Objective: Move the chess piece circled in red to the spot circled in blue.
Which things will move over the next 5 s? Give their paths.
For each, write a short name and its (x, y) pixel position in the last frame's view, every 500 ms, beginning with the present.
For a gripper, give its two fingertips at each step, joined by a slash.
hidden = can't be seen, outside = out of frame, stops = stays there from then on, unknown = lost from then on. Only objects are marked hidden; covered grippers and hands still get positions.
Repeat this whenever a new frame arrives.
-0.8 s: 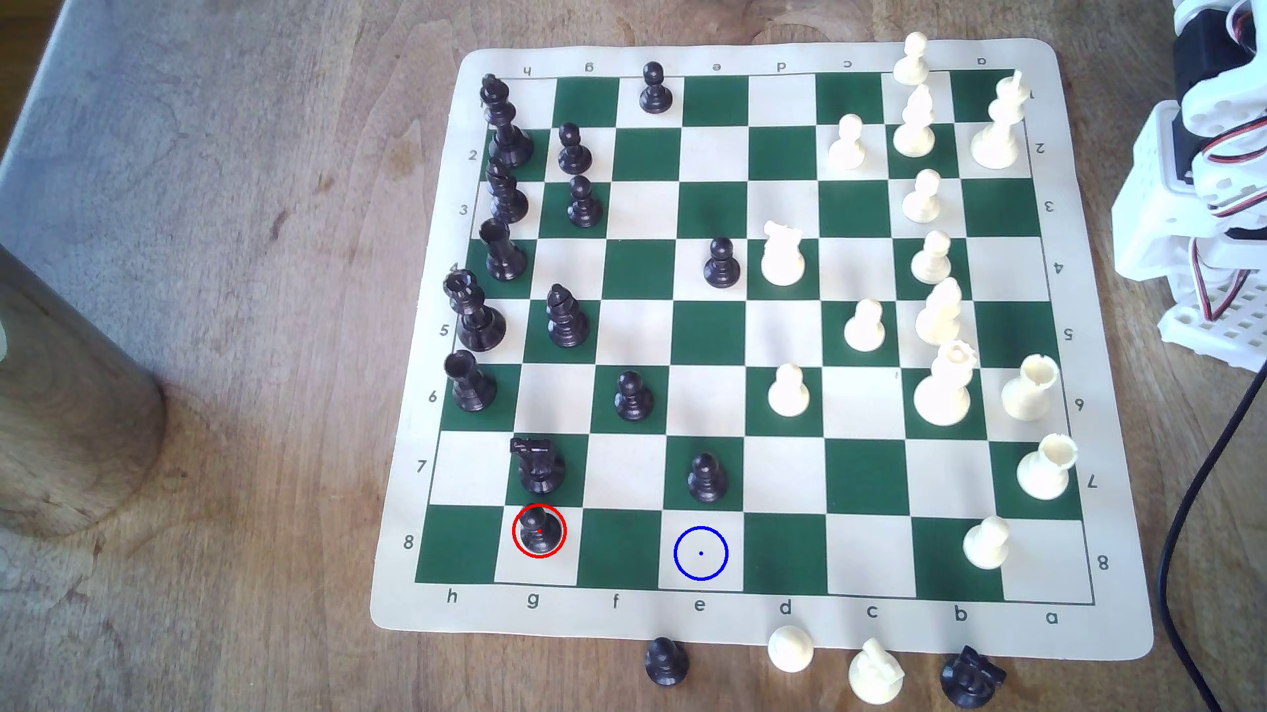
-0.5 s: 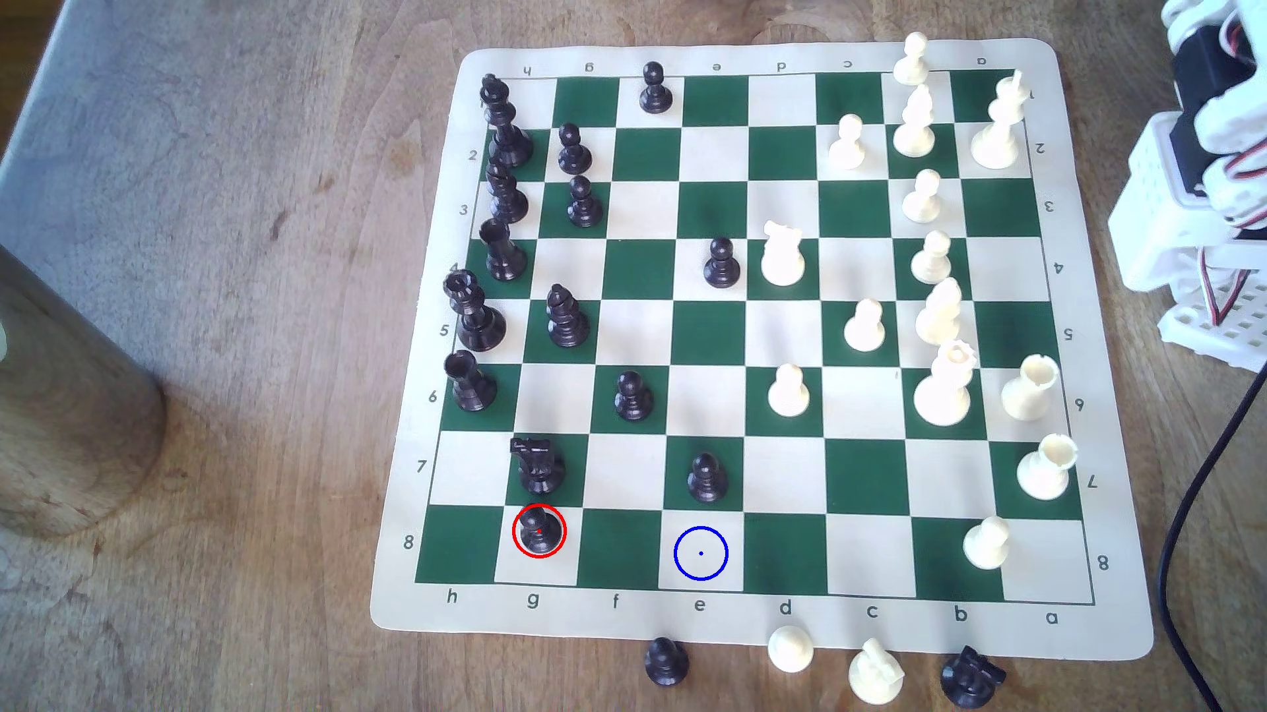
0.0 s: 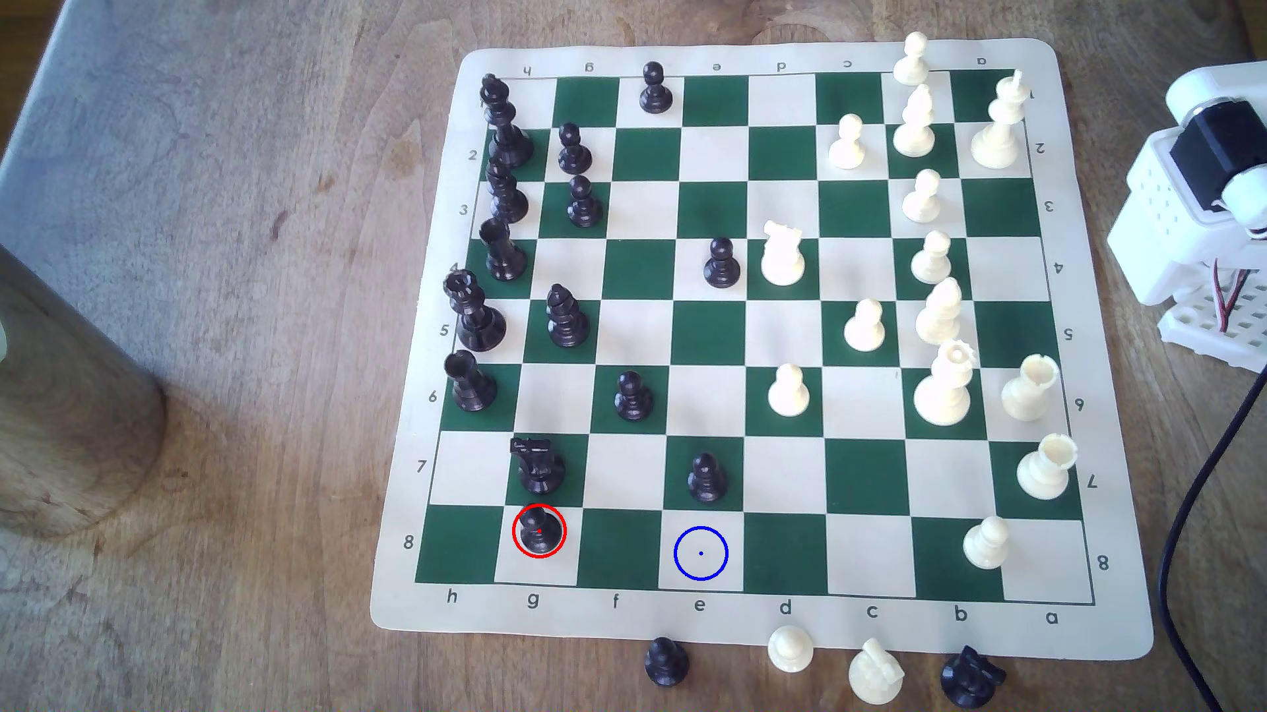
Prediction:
gripper: outside outside (743, 259)/(743, 259) (599, 319)/(599, 319) (517, 376)/(517, 377) (508, 440)/(508, 444) (534, 477)/(530, 514) (567, 501)/(565, 540) (546, 510)/(543, 551) (511, 503)/(508, 538) (519, 499)/(516, 533)

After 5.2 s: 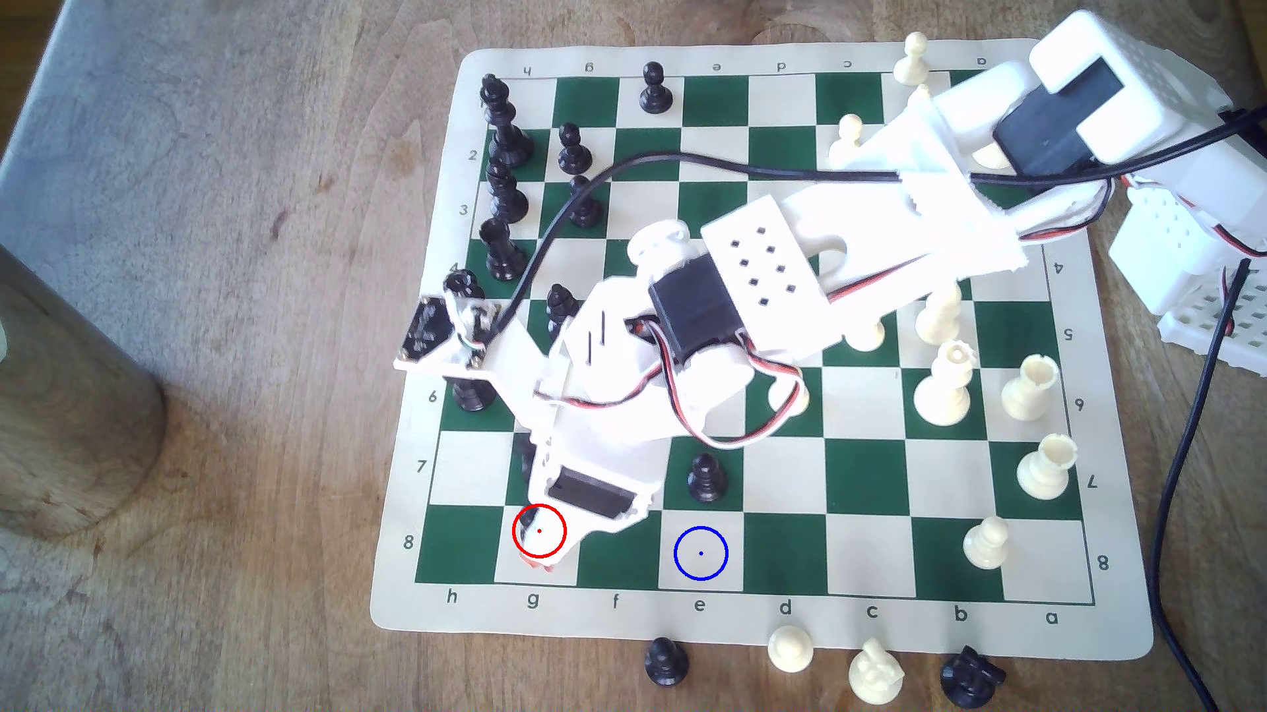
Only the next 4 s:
black pawn: (538, 530) (538, 530) (538, 530) (522, 518) (598, 526) (664, 536) (685, 542) (701, 546) (702, 547)
gripper: (534, 508)/(531, 542) (528, 511)/(526, 539) (532, 517)/(531, 528) (483, 501)/(482, 512) (595, 513)/(595, 524) (644, 527)/(646, 538) (671, 532)/(673, 543) (690, 537)/(692, 548) (708, 531)/(719, 575)

